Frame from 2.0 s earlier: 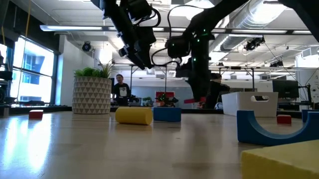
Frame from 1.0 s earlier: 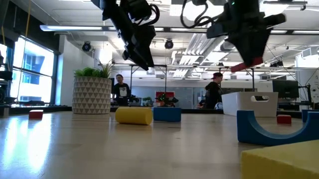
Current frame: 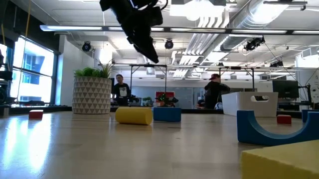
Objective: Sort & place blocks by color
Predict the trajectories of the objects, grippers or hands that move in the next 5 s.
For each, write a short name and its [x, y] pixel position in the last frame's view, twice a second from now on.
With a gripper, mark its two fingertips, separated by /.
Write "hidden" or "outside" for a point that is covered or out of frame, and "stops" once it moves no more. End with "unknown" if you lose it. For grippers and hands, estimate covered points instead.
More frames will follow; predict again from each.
blue rectangular block: [167, 114] [167, 114] [167, 114] [167, 114] [167, 114] [163, 89] [153, 58] [123, 33] [76, 26] [29, 21] hidden
robot's left gripper: [158, 60]/[157, 57] [163, 67]/[156, 67] [170, 89]/[158, 93] [170, 107]/[158, 113] [169, 110]/[162, 114] [161, 96]/[157, 98] [158, 54]/[155, 53] [120, 33]/[118, 30] [74, 26]/[72, 22] [24, 22]/[21, 16] outside
robot's right gripper: outside outside outside outside outside outside outside [258, 19]/[262, 23] [252, 34]/[249, 35] [252, 38]/[243, 40] [276, 68]/[260, 69]

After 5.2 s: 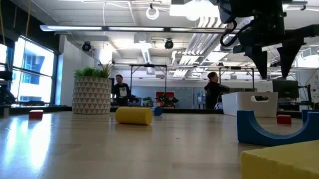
long red block: [284, 119] [284, 119] [284, 119] [284, 119] [284, 119] [284, 119] [291, 117] [265, 91] [250, 58] hidden hidden
robot's left gripper: outside outside outside outside outside outside outside [51, 28]/[54, 21] [87, 33]/[87, 29] [114, 26]/[110, 19] [125, 47]/[118, 45]
robot's right gripper: [284, 77]/[266, 78] [290, 95]/[269, 96] [287, 98]/[266, 99] [290, 98]/[268, 99] [298, 109]/[275, 109] [297, 120]/[276, 118] [294, 120]/[287, 119] [264, 95]/[260, 94] [242, 58]/[243, 60] [255, 37]/[259, 39] [311, 14]/[318, 17]

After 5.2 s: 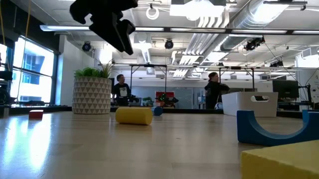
yellow cylinder: [134, 116] [134, 116] [134, 116] [134, 116] [134, 116] [135, 116] [148, 105] [167, 83] [188, 51] [203, 28] [210, 19]
robot's left gripper: [132, 52]/[125, 49] [140, 67]/[130, 66] [144, 89]/[132, 90] [139, 98]/[124, 99] [137, 108]/[121, 110] [136, 117]/[127, 119] [139, 116]/[132, 117] [167, 85]/[163, 85] [188, 54]/[185, 53] [204, 30]/[203, 28] [209, 24]/[208, 21]
robot's right gripper: outside outside outside outside outside outside outside outside outside/[264, 8] outside/[229, 9] [219, 3]/[218, 14]

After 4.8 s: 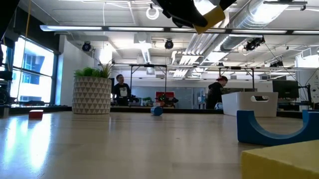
yellow cylinder: [209, 20] [212, 18] [215, 15] [218, 13] [244, 28] [246, 58] hidden hidden hidden hidden hidden
robot's left gripper: [207, 26]/[206, 23] [213, 19]/[213, 17] [218, 13]/[218, 10] [213, 21]/[215, 17] [194, 44]/[196, 42] [182, 55]/[185, 54] [176, 59]/[179, 59] [168, 65]/[172, 64] [160, 73]/[169, 69] [157, 86]/[168, 84] [154, 93]/[165, 91]
robot's right gripper: outside/[220, 11] [219, 5]/[218, 16] [221, 10]/[222, 15] [221, 13]/[223, 17] [243, 30]/[246, 31] [245, 60]/[249, 58] [246, 80]/[250, 78] [242, 86]/[247, 85] [239, 86]/[247, 84] [238, 86]/[246, 84] [235, 86]/[241, 84]

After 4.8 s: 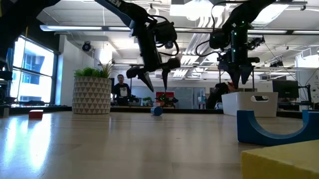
blue cylinder: [157, 111] [157, 111] [157, 111] [157, 111] [156, 111] [156, 111] [161, 106] [176, 88] [183, 76] [184, 72] [180, 69]
robot's left gripper: [154, 89]/[166, 87] [153, 103]/[165, 101] [151, 107]/[163, 106] [152, 110]/[165, 108] [151, 111]/[163, 108] [151, 112]/[160, 110] [156, 111]/[161, 109] [176, 92]/[180, 89] [184, 77]/[186, 73] [184, 73]/[185, 69] [187, 72]/[186, 68]
robot's right gripper: [237, 86]/[243, 84] [233, 86]/[238, 84] [230, 86]/[236, 84] [230, 86]/[235, 85] [230, 86]/[235, 85] [230, 86]/[235, 84] [230, 86]/[234, 85] [215, 74]/[220, 79] [201, 66]/[205, 72] [191, 61]/[195, 67] [191, 56]/[192, 63]

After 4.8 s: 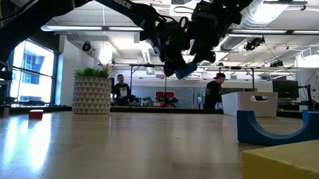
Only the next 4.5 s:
blue cylinder: [186, 70] [171, 66] [152, 37] [117, 6] [60, 3] hidden hidden hidden hidden hidden
robot's left gripper: [186, 72]/[186, 69] [174, 72]/[173, 67] [157, 40]/[157, 36] [126, 7]/[126, 1] [72, 7]/outside outside outside outside outside outside
robot's right gripper: [191, 56]/[193, 63] [192, 55]/[192, 62] [193, 55]/[193, 62] [193, 55]/[193, 62] [192, 55]/[193, 62] [191, 44]/[193, 55] [198, 30]/[196, 43] [205, 3]/[199, 22] outside outside

